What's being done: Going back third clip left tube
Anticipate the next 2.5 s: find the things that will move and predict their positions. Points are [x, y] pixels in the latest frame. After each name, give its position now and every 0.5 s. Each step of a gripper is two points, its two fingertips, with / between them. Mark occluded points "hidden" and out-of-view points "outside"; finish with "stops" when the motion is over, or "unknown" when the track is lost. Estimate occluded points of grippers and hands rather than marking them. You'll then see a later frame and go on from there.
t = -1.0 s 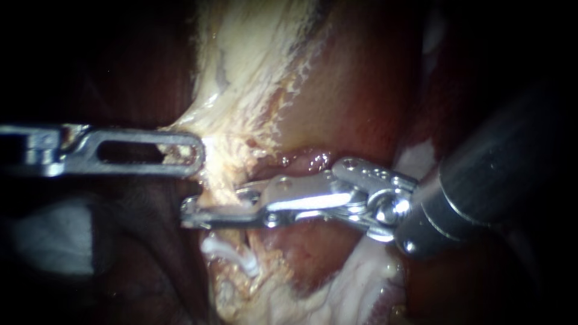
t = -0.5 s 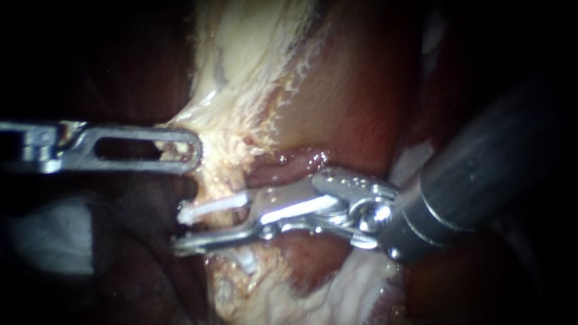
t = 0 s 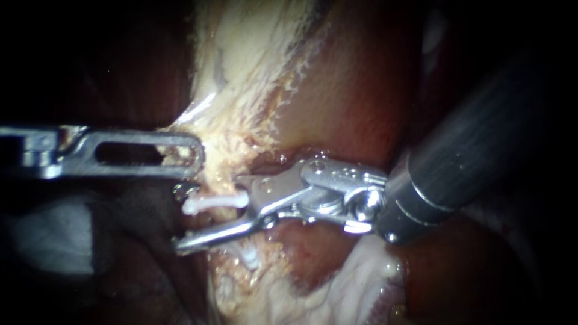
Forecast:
white surgical clip: [215, 202] [213, 203] [211, 202] [222, 203] [250, 206] [264, 205]
pale gallbladder with duct: [240, 94] [239, 94] [239, 92] [244, 94] [262, 96] [275, 96]
left gripper: [202, 156]/[198, 152] [200, 155]/[196, 150] [198, 151]/[194, 147] [210, 156]/[206, 152] [243, 163]/[239, 158] [265, 161]/[260, 156]
right gripper: [177, 190]/[175, 246] [241, 188]/[246, 246] [317, 177]/[327, 242] [356, 161]/[368, 231] [362, 161]/[373, 232] [364, 162]/[375, 234]

